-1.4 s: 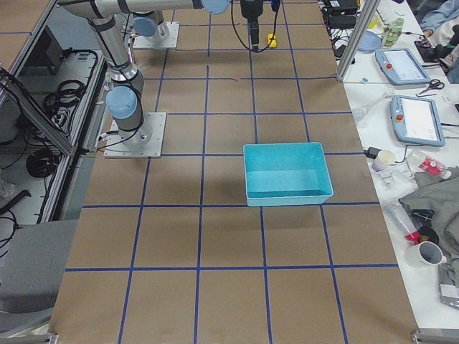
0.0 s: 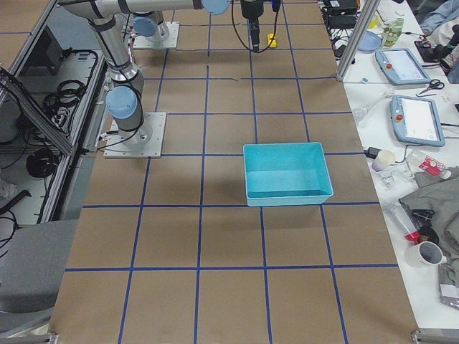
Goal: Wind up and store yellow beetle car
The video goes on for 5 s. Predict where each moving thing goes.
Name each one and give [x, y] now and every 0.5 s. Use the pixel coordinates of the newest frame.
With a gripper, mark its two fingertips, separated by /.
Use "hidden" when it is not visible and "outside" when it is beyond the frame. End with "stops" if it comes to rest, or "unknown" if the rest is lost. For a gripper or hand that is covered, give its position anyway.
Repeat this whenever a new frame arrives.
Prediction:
robot's left gripper: outside outside outside outside outside outside outside outside [258, 11]/[273, 12] [262, 26]/[277, 26] [266, 33]/[281, 34]

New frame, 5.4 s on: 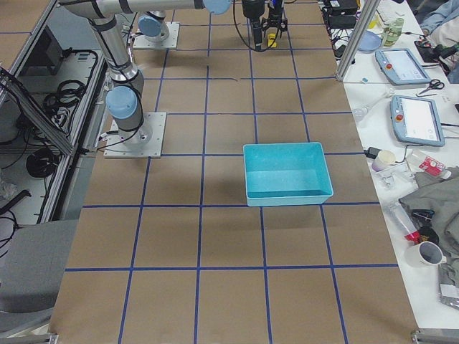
yellow toy beetle car: [272, 41] [272, 40] [273, 40] [276, 44] [275, 50] [274, 50] [274, 46] [274, 42] [272, 36] [272, 35] [275, 60]
robot's left gripper: [265, 37]/[280, 38] [265, 39]/[278, 40] [269, 40]/[276, 40] [273, 42]/[280, 41] [271, 50]/[278, 50] [270, 54]/[277, 54] [271, 50]/[278, 50] [270, 43]/[277, 44] [269, 38]/[276, 38] [268, 33]/[275, 33] [268, 29]/[277, 29]

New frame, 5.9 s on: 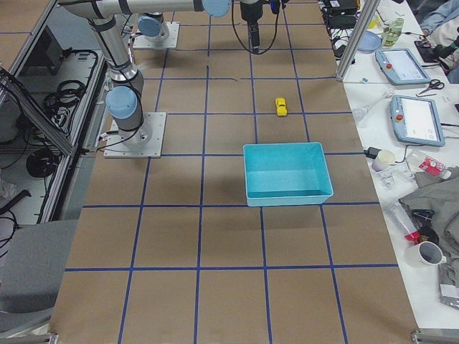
yellow toy beetle car: [281, 107] [285, 132] [286, 142] [286, 142] [286, 142] [286, 142] [286, 142] [285, 141] [284, 141] [285, 149] [286, 159]
robot's left gripper: [272, 7]/[284, 11] outside/[274, 3] outside/[262, 1] outside outside outside outside outside stops
robot's right gripper: [253, 40]/[256, 54] [254, 41]/[258, 55] [256, 45]/[261, 59] [270, 68]/[282, 80] [275, 100]/[294, 106] [277, 124]/[296, 124] [275, 137]/[293, 135] [275, 141]/[293, 139] [277, 142]/[287, 142] [277, 127]/[287, 127] [283, 141]/[293, 141]

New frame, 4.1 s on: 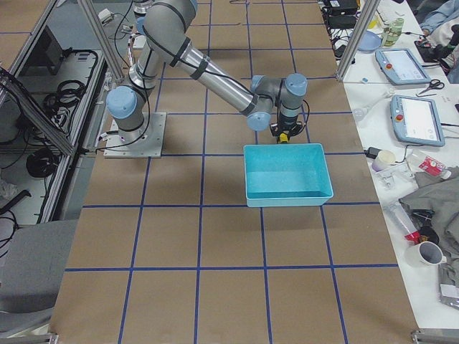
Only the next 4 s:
yellow toy beetle car: [284, 141] [285, 152] [287, 162] [287, 172] [286, 181] stops
robot's right gripper: [278, 140]/[287, 140] [278, 125]/[288, 125] [282, 152]/[293, 153] [281, 176]/[292, 177] [280, 177]/[295, 177] [278, 135]/[301, 140] [271, 75]/[289, 86] [268, 44]/[274, 60] [256, 33]/[259, 48]

